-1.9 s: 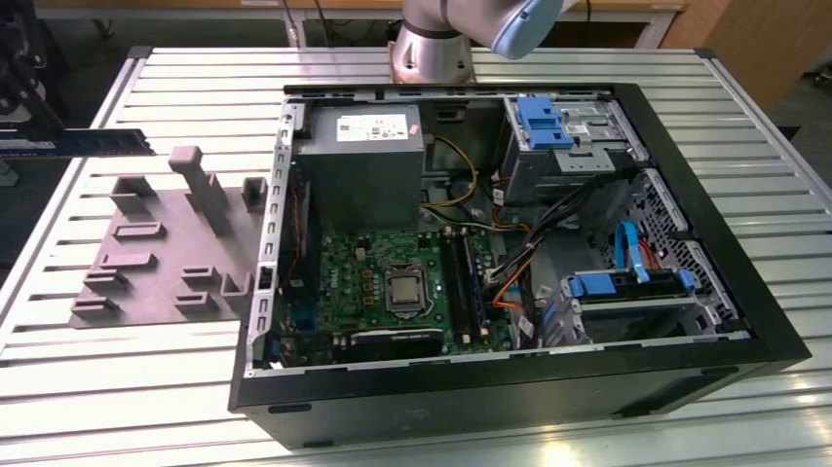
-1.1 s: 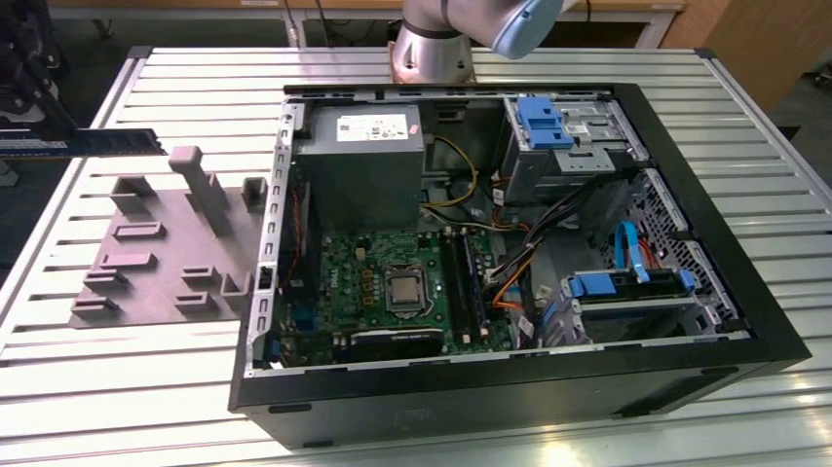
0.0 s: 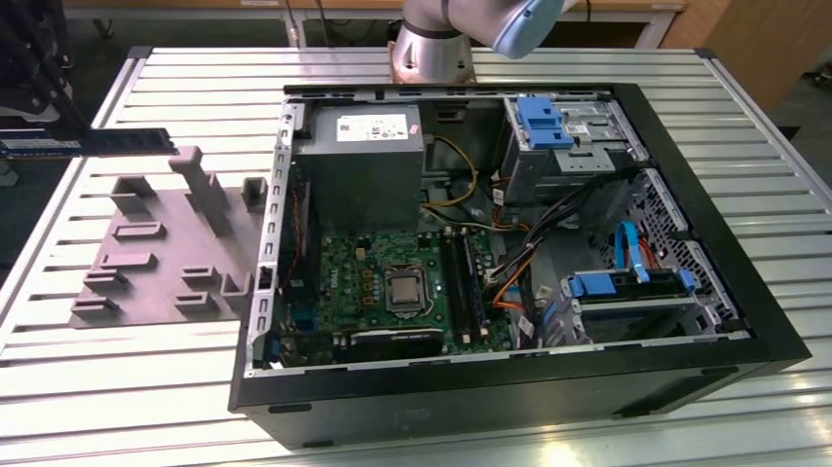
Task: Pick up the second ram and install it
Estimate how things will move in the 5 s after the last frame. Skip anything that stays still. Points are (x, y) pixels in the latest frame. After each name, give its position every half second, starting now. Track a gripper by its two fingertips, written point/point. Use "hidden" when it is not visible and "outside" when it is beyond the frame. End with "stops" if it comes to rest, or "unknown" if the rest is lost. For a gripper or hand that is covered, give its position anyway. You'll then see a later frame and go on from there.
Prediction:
dark blue RAM stick: (81, 143) (86, 143) (92, 142) (99, 141) (109, 141) (117, 141) (126, 141) (136, 140) (146, 140) (156, 140) (166, 139)
gripper: (82, 146)/(82, 147) (89, 146)/(88, 147) (96, 145)/(95, 147) (102, 145)/(102, 147) (110, 145)/(109, 146) (118, 145)/(118, 146) (128, 145)/(127, 146) (138, 144)/(137, 146) (147, 144)/(147, 145) (157, 144)/(156, 145) (167, 144)/(166, 145)

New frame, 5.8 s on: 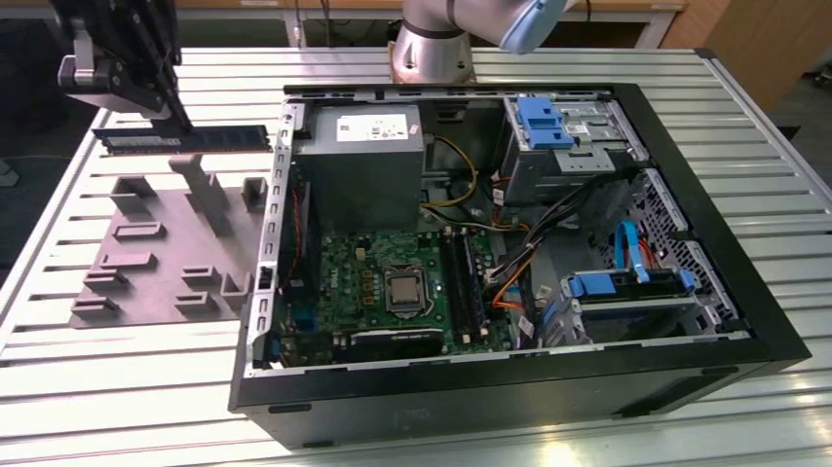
dark blue RAM stick: (183, 139) (195, 139) (204, 139) (216, 138) (229, 137) (242, 137) (255, 137) (268, 137) (283, 137) (293, 136) (305, 136)
gripper: (183, 143)/(183, 144) (193, 143)/(193, 144) (204, 143)/(203, 144) (216, 142)/(216, 143) (229, 142)/(228, 143) (242, 141)/(242, 143) (255, 141)/(255, 142) (267, 141)/(267, 142) (279, 140)/(279, 142) (292, 140)/(292, 141) (304, 140)/(304, 141)

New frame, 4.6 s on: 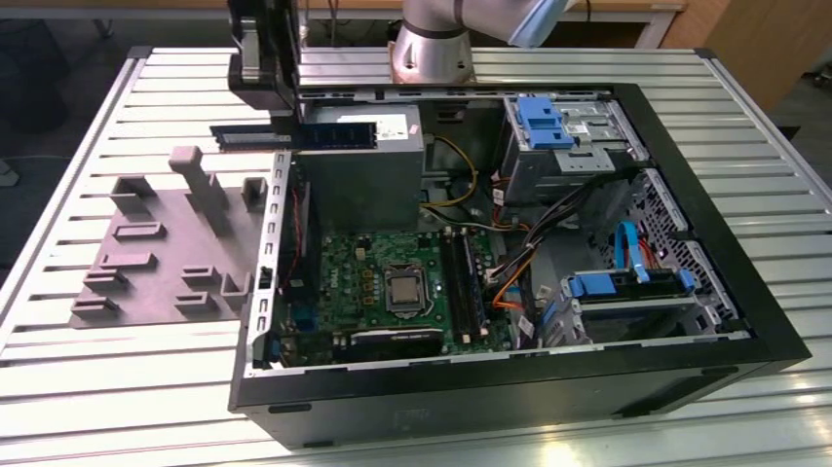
dark blue RAM stick: (295, 136) (307, 136) (319, 136) (331, 136) (345, 135) (356, 135) (364, 135) (376, 135) (385, 135) (391, 136) (396, 137)
gripper: (294, 140)/(294, 141) (306, 140)/(306, 141) (318, 139)/(318, 140) (330, 139)/(330, 140) (342, 139)/(342, 140) (353, 138)/(353, 139) (364, 138)/(364, 139) (376, 138)/(376, 139) (387, 137)/(387, 139) (398, 137)/(398, 138) (398, 138)/(399, 139)

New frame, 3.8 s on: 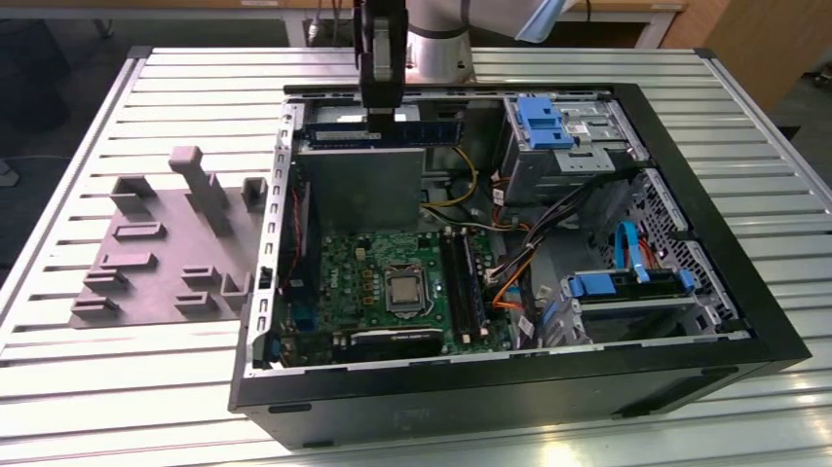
dark blue RAM stick: (383, 135) (389, 136) (394, 137) (399, 138) (402, 141) (402, 147) (403, 153) (403, 158) (403, 162) (403, 167) (403, 170)
gripper: (383, 137)/(383, 139) (394, 137)/(395, 138) (398, 137)/(398, 138) (399, 140)/(399, 141) (399, 145)/(399, 146) (400, 151)/(400, 152) (401, 155)/(401, 156) (401, 160)/(401, 161) (402, 164)/(402, 165) (402, 169)/(402, 170) (402, 173)/(402, 174)

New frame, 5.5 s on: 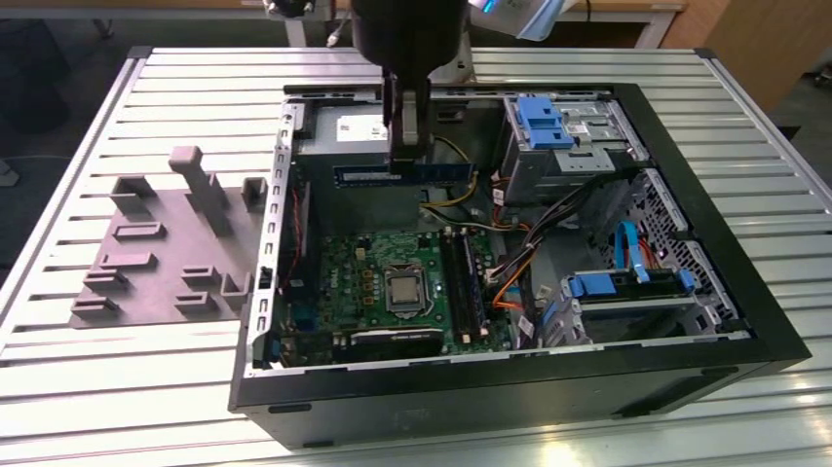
dark blue RAM stick: (403, 175) (403, 179) (403, 183) (404, 187) (404, 191) (404, 194) (404, 198) (406, 202) (408, 204) (411, 208) (414, 212)
gripper: (402, 177)/(402, 178) (402, 181)/(402, 182) (402, 185)/(402, 186) (402, 189)/(402, 190) (402, 193)/(402, 194) (403, 197)/(403, 198) (404, 201)/(404, 202) (405, 203)/(405, 204) (408, 205)/(408, 206) (411, 209)/(411, 210) (413, 214)/(413, 215)

